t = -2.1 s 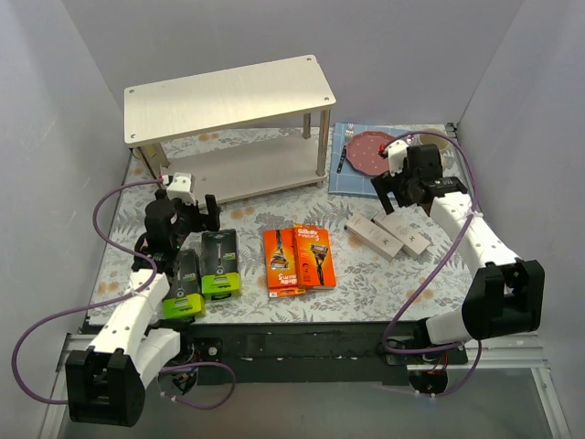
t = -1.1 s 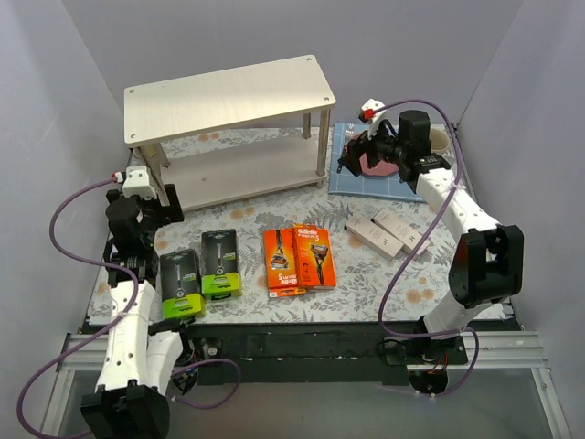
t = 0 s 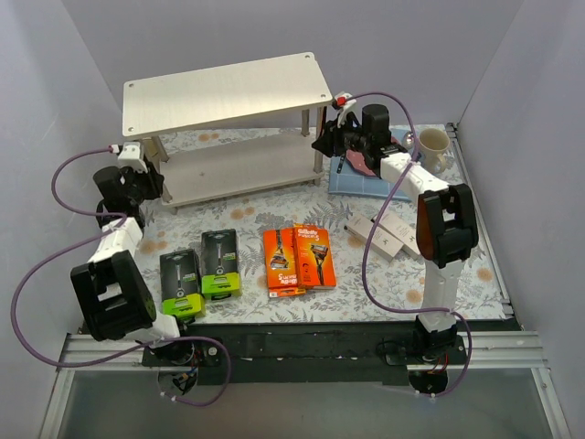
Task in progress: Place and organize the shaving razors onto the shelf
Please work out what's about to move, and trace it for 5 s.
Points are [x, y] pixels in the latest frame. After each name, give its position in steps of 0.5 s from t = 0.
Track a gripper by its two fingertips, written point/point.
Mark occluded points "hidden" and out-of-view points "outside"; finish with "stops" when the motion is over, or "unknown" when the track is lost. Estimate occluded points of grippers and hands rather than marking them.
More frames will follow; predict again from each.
two-tier wooden shelf: [229, 130] [238, 124] [247, 123] [251, 122] stops
orange razor box: [283, 262] [283, 262] [283, 262] [283, 262] [280, 263] [274, 263] [272, 263] [272, 263] [275, 264] [291, 264] [320, 262]
orange razor box: [314, 257] [314, 257] [314, 257] [314, 257] [314, 258] [318, 261] [327, 265] [349, 282] [349, 282] [355, 284] [370, 291]
robot's left gripper: [155, 175]/[163, 175] [172, 162]/[179, 163] [169, 173]/[198, 178] [190, 204]/[210, 213] [195, 223]/[214, 221] [199, 232]/[216, 219] [201, 235]/[219, 219] [198, 234]/[217, 218] [200, 238]/[218, 222] [201, 248]/[220, 231] [218, 255]/[233, 243]
robot's right gripper: [314, 144]/[320, 139] [330, 139]/[336, 135] [344, 143]/[363, 133] [321, 190]/[336, 177] [266, 265]/[271, 249] [252, 269]/[258, 254] [302, 255]/[310, 240] [269, 248]/[272, 233] [244, 270]/[245, 258] [269, 282]/[267, 268] [292, 261]/[295, 243]

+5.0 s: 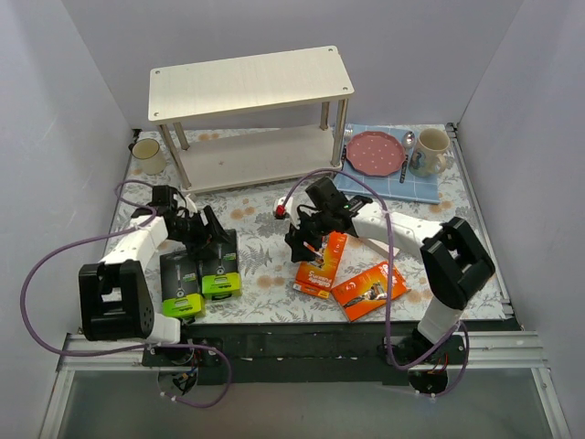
black and green razor box: [220, 264] [220, 264] [226, 264] [243, 257] [262, 233] stops
robot's left gripper: [218, 255]/[233, 243] [213, 246]/[233, 233] [200, 262]/[224, 249] [228, 264]/[240, 254] [241, 232]/[253, 219] [237, 245]/[253, 230] [240, 249]/[254, 233] [237, 248]/[250, 231] [235, 255]/[248, 237] [243, 256]/[252, 236] [253, 249]/[255, 235]
robot's right gripper: [292, 261]/[295, 243] [274, 258]/[280, 242] [243, 254]/[251, 242] [256, 258]/[264, 248] [276, 222]/[284, 216] [285, 256]/[287, 244] [276, 263]/[273, 254] [269, 273]/[264, 264] [269, 265]/[267, 261] [265, 253]/[265, 253] [267, 261]/[267, 261]

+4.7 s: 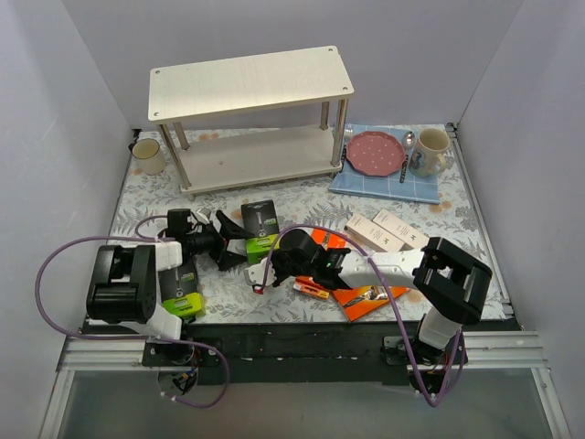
black and green razor box: [262, 231] [269, 231] [274, 231] [275, 231] [268, 216] [250, 205] [224, 200] [216, 194] [208, 189] [205, 183] [204, 179]
robot's left gripper: [246, 257]/[254, 235] [254, 252]/[257, 230] [263, 248]/[265, 234] [265, 253]/[269, 232] [269, 248]/[272, 236] [245, 227]/[246, 220] [216, 223]/[218, 213] [207, 217]/[209, 208] [206, 210]/[206, 199] [206, 206]/[205, 195] [204, 205]/[204, 191]
robot's right gripper: [265, 256]/[265, 256] [267, 259]/[267, 259] [271, 260]/[271, 260] [270, 257]/[270, 257] [267, 259]/[266, 249] [288, 192]/[294, 180] [273, 203]/[277, 193] [263, 200]/[267, 191] [246, 217]/[248, 210] [223, 222]/[224, 219] [211, 212]/[212, 211]

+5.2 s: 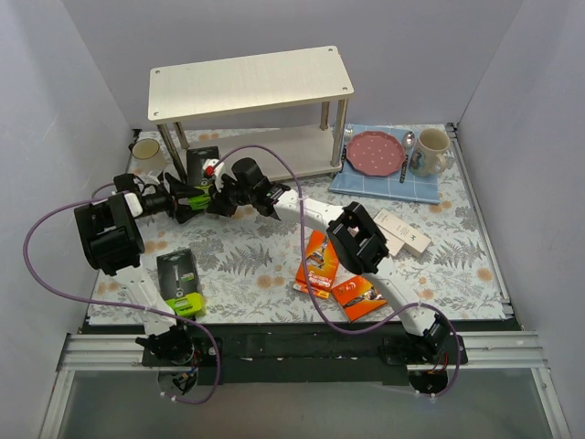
black and green razor box: [204, 178] [205, 159] stops
robot's left gripper: [203, 209]/[204, 192] [199, 216]/[203, 193] [181, 227]/[185, 202] [163, 181]/[163, 180] [177, 162]/[177, 161] [191, 155]/[191, 154] [176, 156]/[177, 155] [159, 155]/[160, 153] [147, 188]/[160, 167] [154, 246]/[169, 222] [163, 279]/[178, 253]
robot's right gripper: [208, 209]/[209, 208] [219, 184]/[220, 183] [217, 191]/[218, 191] [244, 154]/[244, 154] [241, 161]/[241, 161] [231, 168]/[231, 168] [226, 170]/[226, 170] [232, 159]/[232, 159] [226, 162]/[226, 162] [252, 200]/[267, 185] [253, 241]/[265, 223]

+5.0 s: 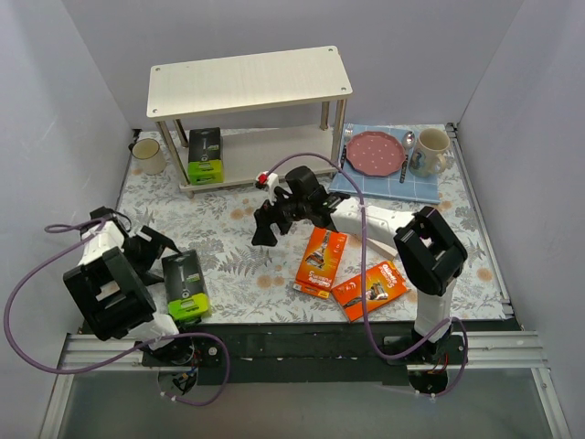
black and green razor box: [186, 286] [228, 276] [230, 271] [238, 264] [240, 242] [240, 241] [240, 241] stops
robot's left gripper: [166, 280]/[180, 254] [202, 269]/[209, 247] [194, 256]/[205, 231] [220, 271]/[227, 255] [215, 240]/[224, 219] [227, 269]/[233, 249] [226, 266]/[232, 246] [226, 269]/[232, 250] [228, 270]/[234, 246] [231, 258]/[233, 242] [234, 256]/[235, 245]
robot's right gripper: [252, 243]/[263, 224] [243, 262]/[252, 243] [241, 269]/[254, 255] [237, 244]/[247, 237] [268, 215]/[280, 209] [279, 267]/[286, 262] [263, 273]/[269, 272] [255, 270]/[259, 270] [250, 265]/[250, 265] [244, 275]/[244, 274] [266, 248]/[275, 247]

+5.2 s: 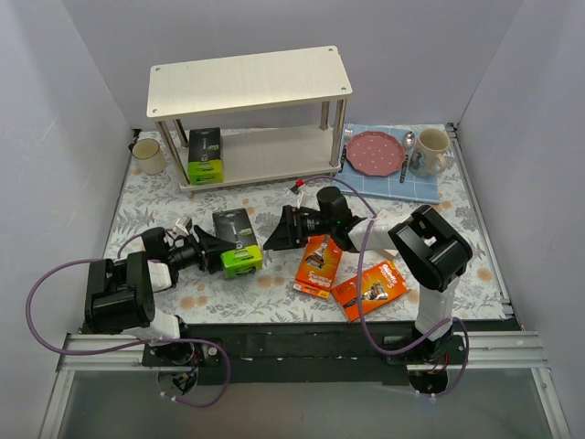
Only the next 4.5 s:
black and green razor box: [238, 243] [243, 230] [245, 225] [247, 194] [240, 170] [239, 165] [239, 165] [239, 165] [238, 157] [238, 153]
robot's left gripper: [236, 255]/[236, 245] [241, 241]/[241, 232] [238, 238]/[239, 223] [224, 244]/[226, 229] [222, 254]/[224, 237] stops
robot's right gripper: [263, 246]/[272, 247] [255, 249]/[264, 253] [256, 245]/[261, 246] [260, 209]/[266, 209] [248, 186]/[255, 186] [247, 180]/[259, 181] [270, 187]/[270, 187] [249, 194]/[249, 194] [240, 184]/[240, 184] [250, 199]/[254, 197]

